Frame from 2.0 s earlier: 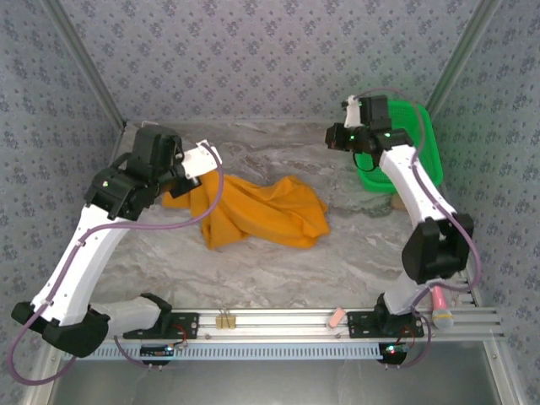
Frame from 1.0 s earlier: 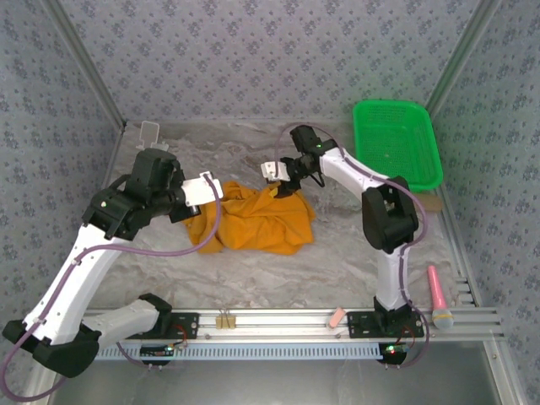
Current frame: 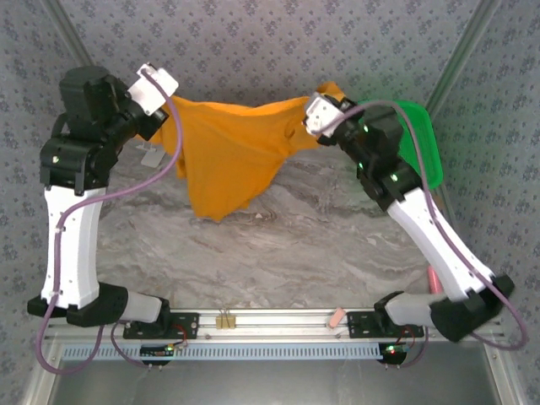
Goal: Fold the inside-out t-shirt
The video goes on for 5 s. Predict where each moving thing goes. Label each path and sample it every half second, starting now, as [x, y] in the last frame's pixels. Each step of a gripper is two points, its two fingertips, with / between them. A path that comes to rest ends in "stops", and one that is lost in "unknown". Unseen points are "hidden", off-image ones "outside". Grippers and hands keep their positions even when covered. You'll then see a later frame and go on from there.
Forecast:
orange t-shirt: [235, 145] [240, 195] [246, 245] [246, 245] [246, 244] [246, 243] [246, 243] [246, 243] [246, 243] [246, 243] [252, 206]
robot's left gripper: [158, 92]/[158, 92] [183, 146]/[183, 146] [198, 148]/[198, 148] [195, 153]/[195, 153] [194, 154]/[194, 154] [192, 151]/[192, 151] [190, 153]/[190, 153] [190, 154]/[190, 154] [188, 155]/[188, 155] [188, 157]/[188, 157] [183, 151]/[183, 151]
robot's right gripper: [316, 99]/[316, 99] [318, 170]/[319, 167] [305, 202]/[313, 195] [297, 247]/[309, 247] [293, 245]/[293, 245] [311, 210]/[312, 210] [296, 246]/[307, 249] [294, 244]/[303, 246] [296, 244]/[303, 245] [292, 236]/[301, 237] [304, 197]/[304, 197]

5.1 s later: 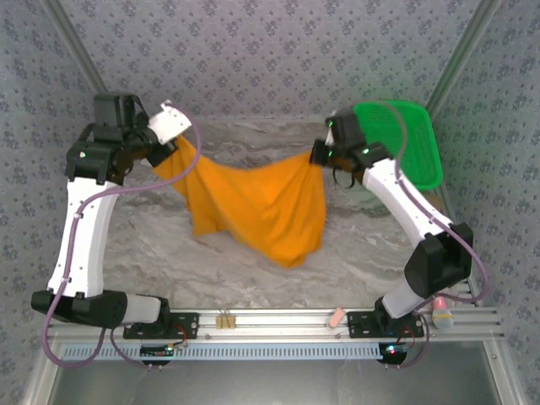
orange t-shirt: [253, 197] [271, 151] [271, 166] [263, 175] [261, 191] [260, 206] [259, 211] [258, 216] [258, 220] [261, 210] [262, 204]
robot's left gripper: [172, 133]/[172, 133] [170, 124]/[170, 124] [175, 105]/[175, 105] [162, 101]/[163, 101] [145, 112]/[145, 112] [187, 78]/[187, 78] [215, 124]/[220, 130] [198, 145]/[208, 145] [194, 180]/[201, 179] [210, 153]/[216, 152] [214, 143]/[223, 143]
robot's right gripper: [315, 155]/[315, 155] [371, 97]/[372, 97] [373, 82]/[373, 82] [350, 90]/[350, 90] [392, 101]/[392, 101] [357, 94]/[357, 94] [333, 136]/[340, 140] [305, 163]/[315, 165] [314, 175]/[322, 177] [321, 165]/[330, 168] [276, 176]/[284, 167]

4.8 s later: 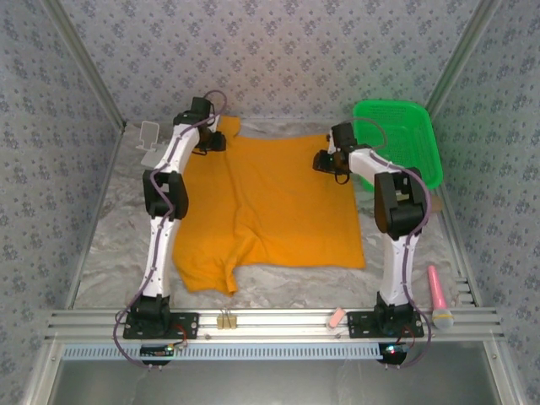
robot's left gripper: [213, 148]/[222, 148] [199, 170]/[210, 167] [185, 245]/[196, 240] [186, 228]/[195, 222] [183, 235]/[193, 229] [198, 265]/[207, 261] [188, 255]/[197, 249] [189, 252]/[195, 248] [188, 243]/[196, 237] [187, 249]/[196, 243] [187, 253]/[195, 247]
robot's right gripper: [316, 165]/[326, 167] [239, 252]/[232, 238] [234, 291]/[225, 284] [246, 260]/[244, 254] [227, 273]/[222, 263] [227, 265]/[227, 265] [223, 232]/[225, 229] [236, 234]/[238, 229] [223, 256]/[223, 255] [233, 230]/[234, 226] [223, 269]/[222, 260]

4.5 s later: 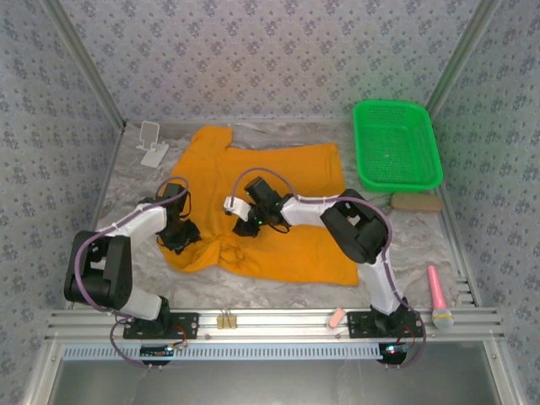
robot's left gripper: [187, 249]/[196, 243] [187, 253]/[195, 247] [188, 253]/[196, 247] [189, 250]/[197, 244] [187, 245]/[195, 239] [184, 256]/[193, 248] [184, 261]/[193, 253] [184, 260]/[193, 252] [184, 258]/[192, 250] [170, 247]/[179, 239] [184, 244]/[193, 237]
robot's right gripper: [232, 230]/[233, 227] [224, 269]/[223, 259] [216, 269]/[217, 258] [214, 280]/[213, 266] [207, 252]/[206, 252] [203, 230]/[203, 226] [219, 235]/[221, 227] [210, 260]/[213, 248] [203, 249]/[204, 249] [200, 302]/[198, 295] [237, 242]/[242, 233]

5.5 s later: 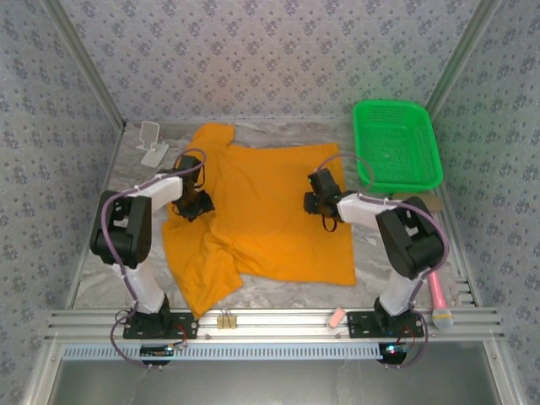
orange t-shirt: [255, 214] [256, 197] [256, 194] [256, 194] [255, 194] [254, 196] [252, 208] stops
robot's left gripper: [200, 217]/[209, 212] [207, 194]/[216, 190] [191, 231]/[203, 225] [184, 289]/[197, 280] [195, 285]/[195, 285] [183, 283]/[183, 283] [148, 263]/[148, 263] [169, 221]/[180, 210] [162, 237]/[175, 224] [163, 264]/[166, 260] [152, 263]/[152, 262]
robot's right gripper: [309, 202]/[317, 202] [318, 177]/[326, 180] [315, 169]/[332, 166] [303, 229]/[318, 202] [329, 264]/[330, 248] [335, 255]/[335, 254] [338, 273]/[338, 272] [337, 239]/[339, 232] [263, 237]/[264, 218] [201, 250]/[201, 245] [221, 216]/[223, 213]

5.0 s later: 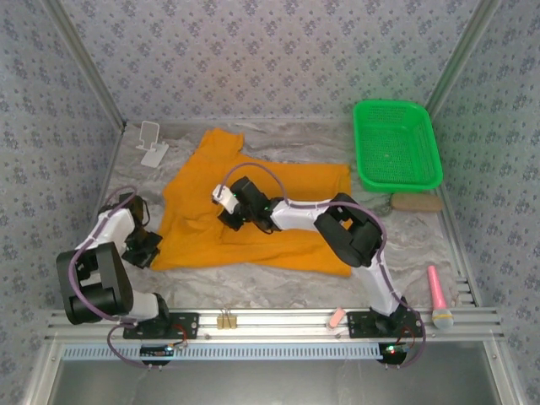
robot's left gripper: [152, 263]/[152, 263] [157, 254]/[169, 242] [157, 277]/[173, 265] [163, 271]/[176, 260] [155, 252]/[172, 241] [156, 266]/[167, 256] [154, 269]/[164, 259] [153, 271]/[162, 261] stops
robot's right gripper: [220, 216]/[222, 213] [250, 205]/[263, 193] [326, 255]/[344, 263] [341, 268]/[345, 271] [346, 229]/[359, 234] [199, 235]/[205, 214] [195, 231]/[198, 224] [194, 225]/[194, 225] [195, 207]/[200, 201] [217, 236]/[224, 228] [224, 229]/[224, 229]

